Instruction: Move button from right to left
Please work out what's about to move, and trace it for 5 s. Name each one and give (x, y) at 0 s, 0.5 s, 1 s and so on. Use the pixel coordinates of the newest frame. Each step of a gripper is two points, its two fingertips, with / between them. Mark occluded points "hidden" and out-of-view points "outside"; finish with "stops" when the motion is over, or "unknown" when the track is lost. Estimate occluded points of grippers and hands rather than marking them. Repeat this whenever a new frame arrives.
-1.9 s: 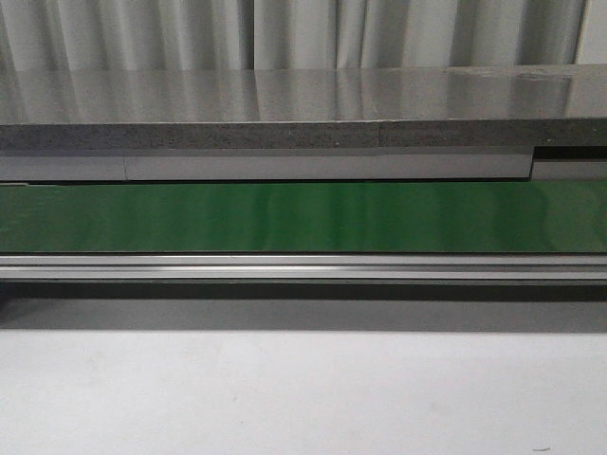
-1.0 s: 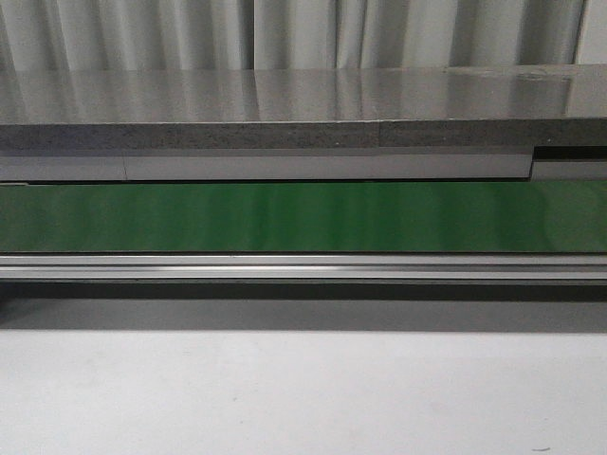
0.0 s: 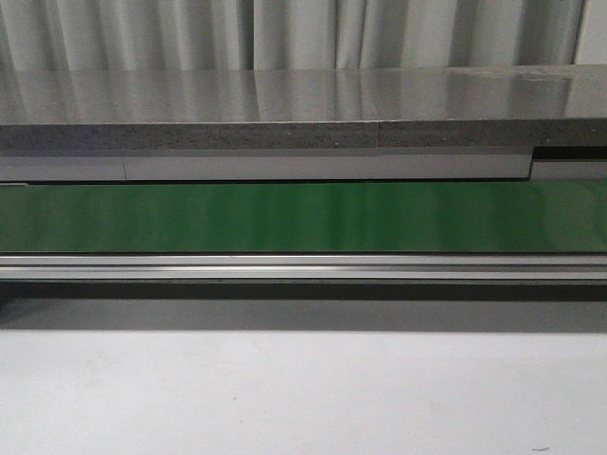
black push button with orange cap: hidden hidden hidden hidden hidden hidden (601, 199) (580, 199) (542, 200) (497, 200) (453, 201)

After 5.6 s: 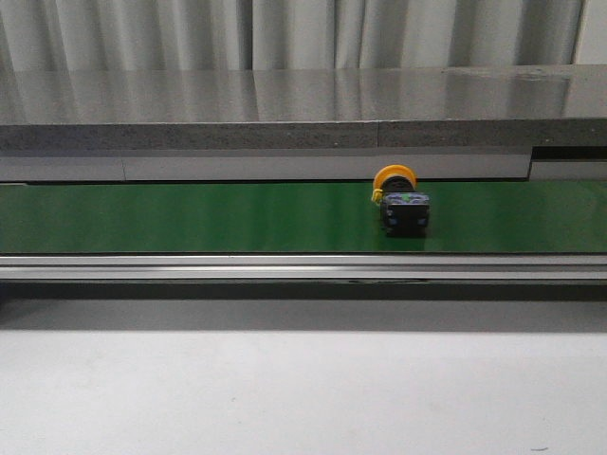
black push button with orange cap: (401, 201) (362, 201) (321, 202) (280, 202) (239, 202) (197, 202) (156, 203) (142, 204) (83, 164) hidden hidden
black robot gripper: outside outside outside outside outside (73, 154)/(175, 137) (92, 188)/(188, 186) (109, 215)/(165, 211) (55, 185)/(101, 176) outside outside

